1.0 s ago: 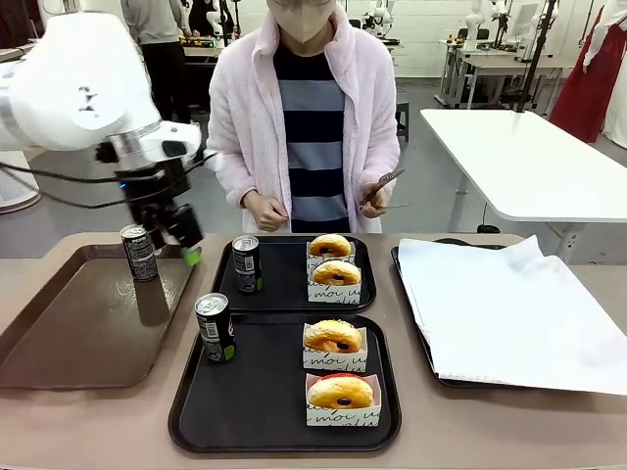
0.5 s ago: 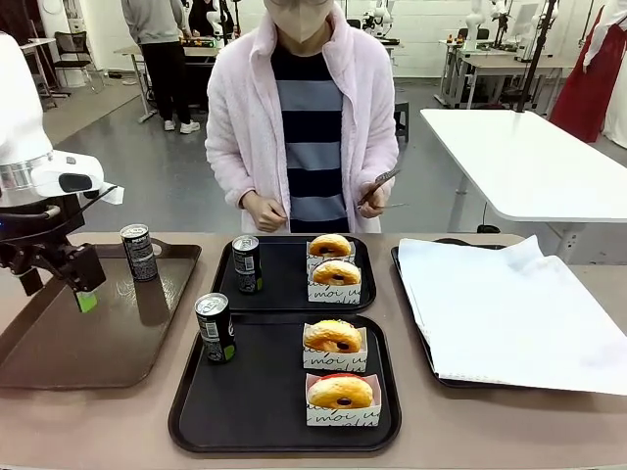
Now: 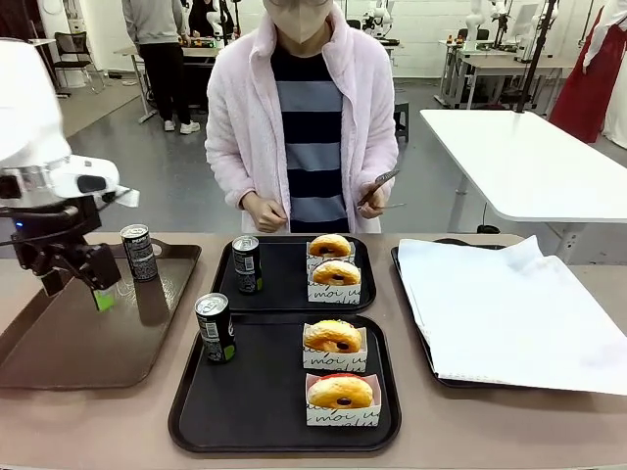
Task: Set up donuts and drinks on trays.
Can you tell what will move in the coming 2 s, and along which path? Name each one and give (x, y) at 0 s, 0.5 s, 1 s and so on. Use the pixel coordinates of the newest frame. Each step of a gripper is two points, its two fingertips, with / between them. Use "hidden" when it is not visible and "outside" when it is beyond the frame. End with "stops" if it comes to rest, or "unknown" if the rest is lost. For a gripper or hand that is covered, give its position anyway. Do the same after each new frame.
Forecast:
robot's left gripper: (102, 309)/(57, 294) (31, 273)/outside outside outside outside

